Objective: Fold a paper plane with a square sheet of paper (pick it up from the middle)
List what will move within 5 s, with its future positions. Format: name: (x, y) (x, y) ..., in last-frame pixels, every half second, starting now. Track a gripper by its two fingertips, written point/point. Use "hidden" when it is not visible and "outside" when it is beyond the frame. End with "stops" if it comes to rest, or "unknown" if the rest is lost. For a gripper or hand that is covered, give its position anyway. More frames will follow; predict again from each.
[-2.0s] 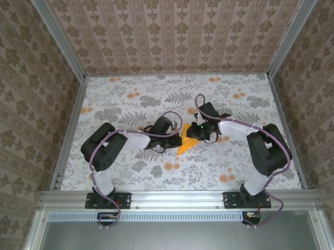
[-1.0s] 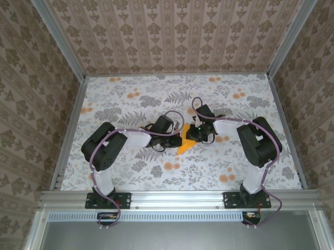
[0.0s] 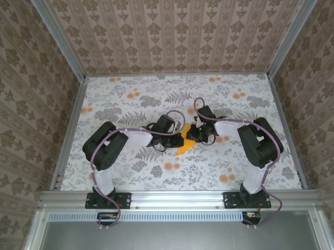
robot's left gripper: (182, 144)/(183, 144) (183, 145)/(183, 145) (183, 145)/(183, 145) (183, 146)/(183, 146) (183, 146)/(183, 146) (184, 145)/(184, 145) (184, 145)/(184, 145) (184, 145)/(184, 145) (184, 145)/(186, 145) (186, 148)/(188, 148) (184, 151)/(186, 151)
robot's right gripper: (188, 139)/(189, 139) (187, 136)/(188, 137) (189, 136)/(189, 136) (192, 130)/(193, 130) (187, 135)/(188, 135) (196, 127)/(196, 127) (199, 120)/(199, 120) (189, 137)/(189, 138) stops

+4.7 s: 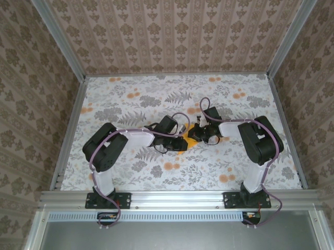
robot's left gripper: (185, 149)/(187, 149) (183, 151)/(185, 151) (181, 153)/(181, 153) (178, 152)/(178, 152) (185, 142)/(185, 142) (184, 146)/(184, 146) (179, 154)/(180, 154) (181, 147)/(181, 147) (180, 149)/(180, 149) stops

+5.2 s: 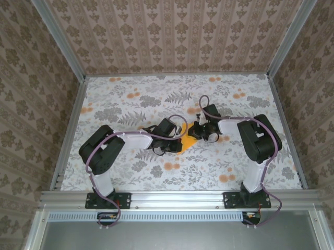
orange folded paper: (189, 136) (189, 136) (188, 135) (188, 135) (188, 135) (187, 134) (186, 131) (180, 123) (180, 123) hidden hidden
robot's left gripper: (180, 150)/(180, 150) (180, 150)/(180, 150) (175, 141)/(182, 141) (166, 138)/(176, 137) (169, 142)/(178, 141) (173, 143)/(181, 141) (165, 138)/(175, 134) (170, 133)/(176, 129) (175, 128)/(175, 128) (161, 127)/(162, 127) (159, 132)/(164, 133)
robot's right gripper: (188, 135)/(188, 136) (197, 123)/(197, 123) (196, 126)/(202, 130) (188, 133)/(194, 137) (188, 131)/(193, 136) (183, 131)/(186, 133) (182, 129)/(183, 129) (177, 123)/(177, 123) (178, 122)/(180, 125) (192, 120)/(202, 125) (204, 127)/(215, 133)

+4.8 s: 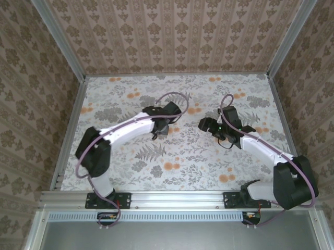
orange folded paper: hidden (166, 135) (166, 134) (167, 135) (173, 138) (177, 140) (178, 140) (178, 139) (178, 139) (179, 138) (180, 137)
robot's left gripper: (154, 127)/(156, 128) (164, 132)/(175, 132) (133, 132)/(149, 127) (126, 136)/(142, 129) (130, 136)/(146, 130) (146, 143)/(160, 138) (158, 144)/(169, 138) (165, 145)/(174, 140) (168, 144)/(175, 139) (175, 138)/(176, 137) (176, 139)/(176, 139)
robot's right gripper: (200, 125)/(211, 131) (204, 130)/(215, 135) (167, 140)/(175, 142) (161, 146)/(169, 146) (178, 149)/(187, 147) (175, 143)/(182, 144) (177, 142)/(183, 144) (179, 140)/(184, 144) (179, 140)/(184, 144) (179, 139)/(184, 143) (184, 140)/(191, 138)

